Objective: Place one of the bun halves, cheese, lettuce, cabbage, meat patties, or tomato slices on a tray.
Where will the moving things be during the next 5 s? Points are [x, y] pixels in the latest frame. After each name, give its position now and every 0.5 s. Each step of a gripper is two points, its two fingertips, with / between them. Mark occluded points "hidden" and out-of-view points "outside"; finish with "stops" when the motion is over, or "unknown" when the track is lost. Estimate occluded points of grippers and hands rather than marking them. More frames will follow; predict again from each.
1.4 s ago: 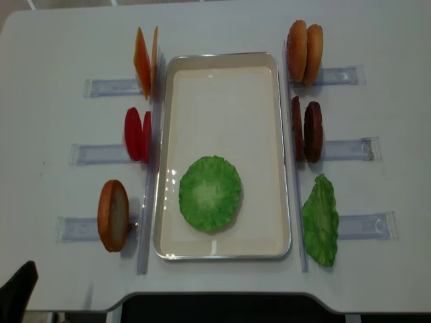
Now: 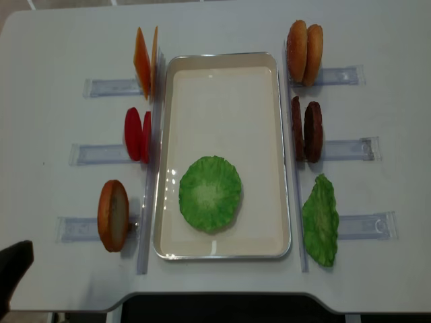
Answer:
black robot gripper: [0, 247]/[30, 244] [3, 196]/[39, 194] [7, 146]/[47, 143] [12, 117]/[55, 114] [31, 116]/[72, 114] [61, 114]/[105, 111] [85, 114]/[127, 111] [108, 114]/[146, 112] [123, 119]/[160, 119] [130, 125]/[165, 126] [133, 130]/[166, 131]

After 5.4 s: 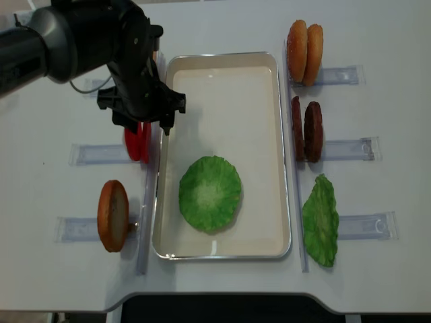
red tomato slice: [146, 137] [146, 137] [145, 139] [141, 138] [152, 140] [171, 143] [191, 147] [209, 169] [213, 175] [214, 179] [215, 182]
black robot gripper: [135, 133]/[167, 135] [139, 137]/[159, 138] [141, 140]/[151, 141] [137, 139]/[143, 140] [146, 141]/[151, 141] [163, 145]/[169, 145] [181, 150]/[187, 149] [199, 174]/[205, 172] [202, 180]/[208, 178] [203, 183]/[209, 182] [204, 187]/[211, 185]

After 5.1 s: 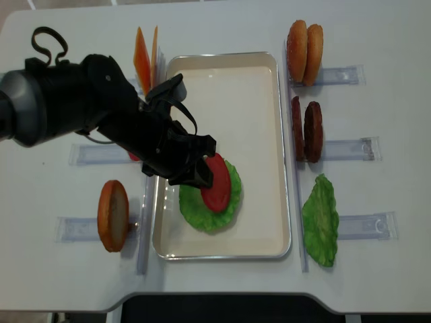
red tomato slice: [215, 182] [212, 186] [208, 190] [206, 192] stops
black robot gripper: [204, 187]/[211, 186] [195, 191]/[217, 186] [187, 197]/[218, 189] [169, 193]/[203, 188] [145, 182]/[182, 182] [121, 171]/[161, 175] [94, 152]/[133, 153] [50, 133]/[89, 130] [23, 135]/[60, 132] [4, 168]/[26, 163] outside

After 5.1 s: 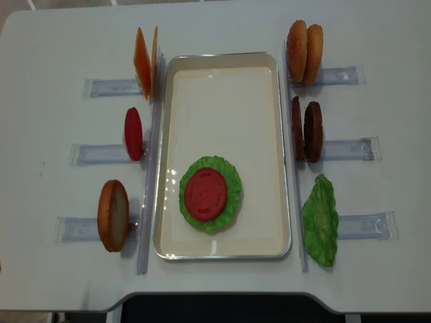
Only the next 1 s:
black robot gripper: outside [0, 289]/[9, 283] [0, 270]/[17, 265]

